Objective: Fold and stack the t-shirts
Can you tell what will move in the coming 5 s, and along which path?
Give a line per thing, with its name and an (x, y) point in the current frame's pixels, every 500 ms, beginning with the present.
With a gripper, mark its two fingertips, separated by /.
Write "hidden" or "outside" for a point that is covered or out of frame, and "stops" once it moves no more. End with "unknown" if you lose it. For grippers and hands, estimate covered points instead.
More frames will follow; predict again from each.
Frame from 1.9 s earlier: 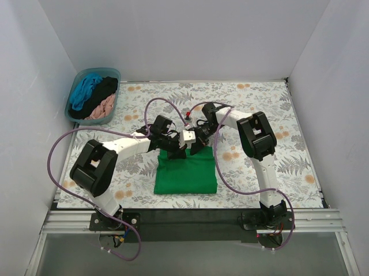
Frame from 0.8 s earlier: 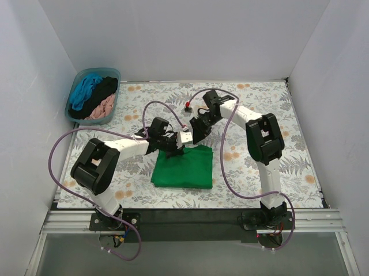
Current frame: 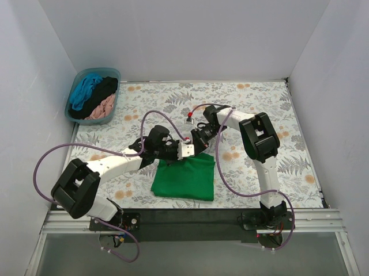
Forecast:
folded green t-shirt: (184, 177) (184, 175) (184, 174) (185, 174) (185, 173) (185, 172) (185, 172) (185, 172) (186, 169) (187, 162) (188, 158)
robot's left gripper: (187, 157)/(187, 159) (187, 158)/(187, 160) (188, 149)/(189, 151) (187, 149)/(187, 151) (185, 152)/(186, 158) (167, 135)/(173, 143) (161, 150)/(167, 152) (163, 151)/(166, 151) (160, 147)/(161, 147) (159, 146)/(160, 146) (158, 133)/(165, 133)
robot's right gripper: (190, 158)/(190, 157) (190, 164)/(190, 164) (190, 165)/(190, 165) (192, 163)/(193, 163) (201, 145)/(204, 142) (211, 152)/(215, 148) (211, 157)/(214, 154) (211, 156)/(211, 156) (216, 151)/(216, 151) (213, 140)/(213, 140) (205, 131)/(212, 125)

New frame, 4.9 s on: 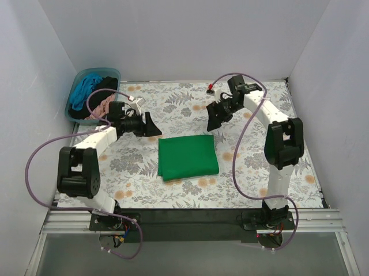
folded green t-shirt: (188, 158) (189, 158) (190, 156) (190, 153) (191, 150) (191, 149) (194, 147) (225, 138) (264, 128) (267, 128) (267, 126)
robot's left gripper: (155, 133)/(162, 133) (175, 175)/(181, 172) (168, 170)/(173, 165) (176, 146)/(181, 143) (166, 132)/(171, 128) (134, 101)/(149, 101) (124, 115)/(142, 114) (124, 117)/(142, 116) (125, 118)/(143, 117) stops
robot's right gripper: (207, 131)/(215, 125) (198, 173)/(201, 173) (205, 171)/(209, 170) (197, 141)/(202, 139) (200, 133)/(206, 133) (182, 132)/(196, 121) (184, 156)/(199, 147) (221, 138)/(236, 133) (258, 133)/(273, 128) (264, 128)/(281, 124) (257, 156)/(274, 156)

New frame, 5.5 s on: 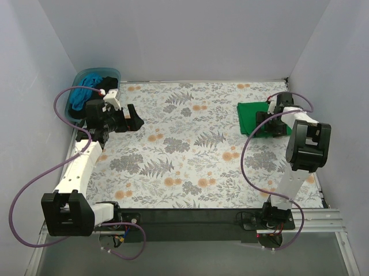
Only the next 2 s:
folded green t-shirt: (266, 119) (267, 106) (268, 96) stops
robot's left gripper: (125, 122)/(144, 121) (125, 123)/(143, 123) (126, 125)/(144, 124) (128, 117)/(145, 114) (129, 142)/(147, 141)
robot's right gripper: (256, 135)/(273, 136) (257, 115)/(273, 117) (256, 110)/(272, 111) (262, 97)/(280, 94) (248, 145)/(265, 140)

